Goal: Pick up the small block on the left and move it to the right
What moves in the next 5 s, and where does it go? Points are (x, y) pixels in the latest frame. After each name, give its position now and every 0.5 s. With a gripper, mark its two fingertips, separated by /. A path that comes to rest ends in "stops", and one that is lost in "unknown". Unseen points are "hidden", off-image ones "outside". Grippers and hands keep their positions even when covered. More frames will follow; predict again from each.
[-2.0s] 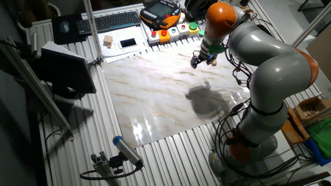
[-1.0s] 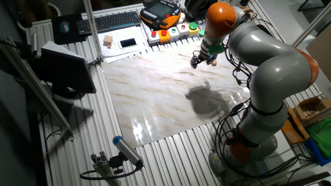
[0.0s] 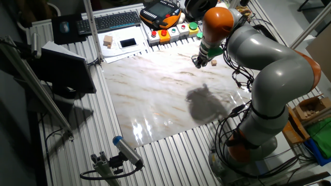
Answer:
gripper: (198, 67)/(201, 65) (201, 65)/(201, 65) (204, 66)/(204, 66) (208, 66)/(208, 66) (209, 65)/(209, 65) (211, 65)/(211, 65) (213, 65)/(213, 65) (213, 65)/(213, 65) (213, 65)/(213, 65) (214, 63)/(214, 63) (213, 61)/(214, 61)

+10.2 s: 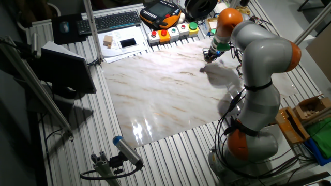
small wooden block: (209, 60) (204, 63) (201, 64) (199, 66) (194, 67) (187, 70) (181, 72) (177, 74) (172, 75) (168, 76) (164, 77)
gripper: (206, 60)/(210, 60) (201, 63)/(205, 63) (195, 66)/(200, 65) (195, 66)/(200, 65) (191, 66)/(195, 65) (184, 70)/(189, 69) (177, 73)/(181, 72) (175, 73)/(180, 72) (175, 73)/(179, 72) (168, 74)/(173, 73) (161, 77)/(165, 76)

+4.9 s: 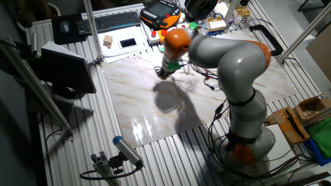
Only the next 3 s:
gripper: (162, 77)/(166, 76) (161, 77)/(166, 76) (160, 77)/(165, 78) (159, 77)/(166, 78) (162, 76)/(168, 76) (170, 74)/(170, 74) (174, 73)/(174, 73)

